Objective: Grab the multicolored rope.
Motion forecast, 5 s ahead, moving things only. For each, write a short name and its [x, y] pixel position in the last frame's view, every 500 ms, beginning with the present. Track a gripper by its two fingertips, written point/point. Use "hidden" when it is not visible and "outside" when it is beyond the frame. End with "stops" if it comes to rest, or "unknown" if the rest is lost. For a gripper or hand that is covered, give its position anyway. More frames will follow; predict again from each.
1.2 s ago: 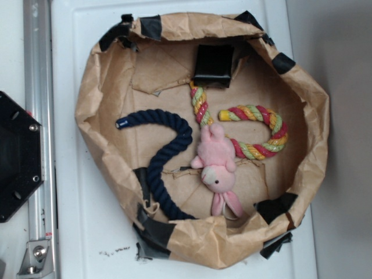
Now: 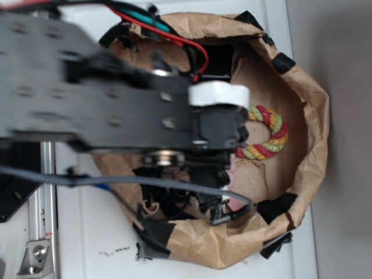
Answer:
multicolored rope: [241, 126] hidden [244, 126] [238, 125] [232, 125] [226, 125] [224, 127] [224, 127] [224, 126] [225, 128] [226, 131]
pink plush bunny: [217, 167] [219, 167] [212, 166] [202, 168] [193, 170] [184, 172] [183, 173] [183, 173] [184, 173] [188, 173] [192, 173]
robot's right gripper: [191, 108]/[215, 167] [228, 106]/[254, 157] [245, 105]/[271, 152] [245, 118]/[263, 155] [235, 133]/[247, 157] [214, 152]/[218, 169] [236, 110]/[239, 130] [231, 120]/[243, 160] [232, 122]/[242, 172] [235, 128]/[242, 158] [226, 152]/[234, 194]

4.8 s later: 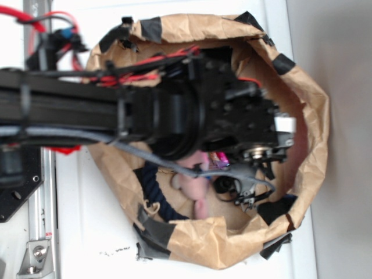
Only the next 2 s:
multicolored rope: [226, 131] hidden [233, 132] [225, 129] [201, 116]
pink plush bunny: [191, 173] [195, 173] [196, 173] [193, 173] [180, 173]
robot's right gripper: [230, 147]/[236, 178] [230, 152]/[240, 202] [253, 156]/[261, 191] [247, 153]/[252, 174] [211, 130]/[211, 156]

